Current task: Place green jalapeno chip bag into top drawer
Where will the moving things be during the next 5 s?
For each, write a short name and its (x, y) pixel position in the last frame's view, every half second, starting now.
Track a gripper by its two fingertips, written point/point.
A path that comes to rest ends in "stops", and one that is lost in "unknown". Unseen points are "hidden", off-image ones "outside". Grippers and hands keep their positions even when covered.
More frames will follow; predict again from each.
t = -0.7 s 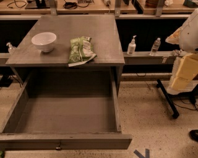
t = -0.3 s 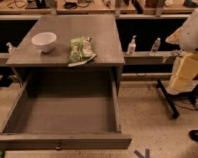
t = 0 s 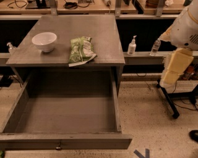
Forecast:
green jalapeno chip bag: (82, 51) (82, 51) (82, 51) (82, 51) (82, 51) (82, 51) (82, 51) (81, 52) (81, 53) (79, 54) (76, 51)
robot gripper with yellow fingers: (164, 86)/(158, 39) (137, 69)/(132, 31) (122, 58)/(118, 25) (115, 52)/(112, 20) (101, 49)/(98, 18) (83, 47)/(84, 19) (76, 52)/(80, 26) (71, 55)/(77, 34) (68, 53)/(72, 40) (65, 51)/(68, 45) (63, 47)/(64, 42)

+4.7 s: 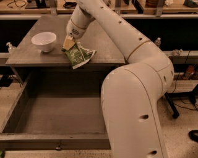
green jalapeno chip bag: (78, 53) (75, 50) (73, 46) (71, 44) (67, 50) (59, 61) (58, 70) (65, 78) (67, 81) (65, 83) (62, 86)
robot gripper with yellow fingers: (65, 50)/(67, 45) (62, 45)/(62, 40) (59, 40)/(58, 35) (56, 37)/(55, 32) (52, 44)/(50, 39) (44, 57)/(41, 53) (42, 69)/(38, 67) (49, 73)/(46, 71) (52, 74)/(49, 72) (51, 78)/(48, 76) (50, 84)/(46, 82)

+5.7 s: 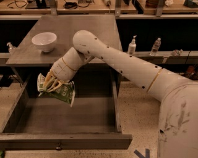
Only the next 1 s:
green jalapeno chip bag: (57, 89) (55, 98) (54, 106)
robot gripper with yellow fingers: (47, 92)/(44, 89) (46, 96)/(41, 91) (45, 101)/(39, 93)

